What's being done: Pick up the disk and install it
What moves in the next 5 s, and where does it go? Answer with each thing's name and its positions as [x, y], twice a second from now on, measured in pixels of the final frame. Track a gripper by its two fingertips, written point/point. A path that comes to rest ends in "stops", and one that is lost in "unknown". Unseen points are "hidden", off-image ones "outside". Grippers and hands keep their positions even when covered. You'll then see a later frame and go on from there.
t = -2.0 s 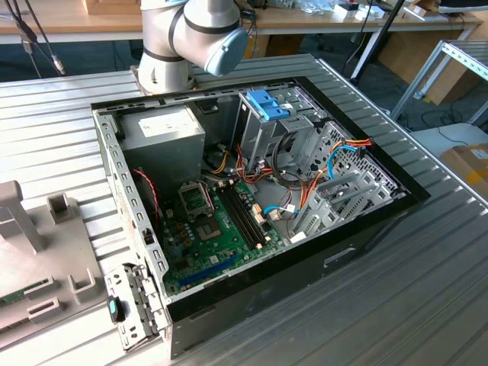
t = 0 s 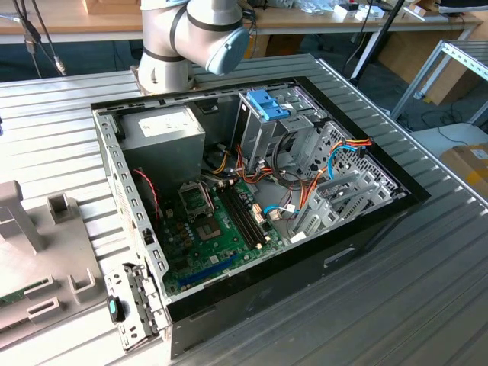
hard disk in blue caddy: hidden hidden hidden [2, 69] [5, 67] [8, 66] [8, 66] [10, 66] [11, 66] [14, 65] [19, 65]

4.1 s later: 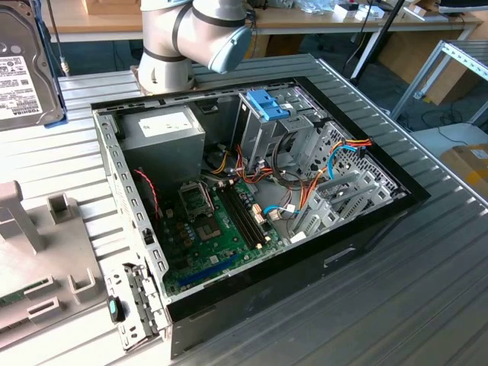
hard disk in blue caddy: [11, 66] [15, 65] [21, 64] [33, 63] [44, 61] [58, 60] [72, 58] [87, 57] [102, 55] [117, 53] [122, 53]
gripper: outside outside outside outside [1, 24]/[5, 38] [26, 23]/[31, 36] [40, 22]/[45, 35] [58, 21]/[65, 34] [76, 20]/[83, 32] [86, 19]/[93, 31] [93, 18]/[100, 30]

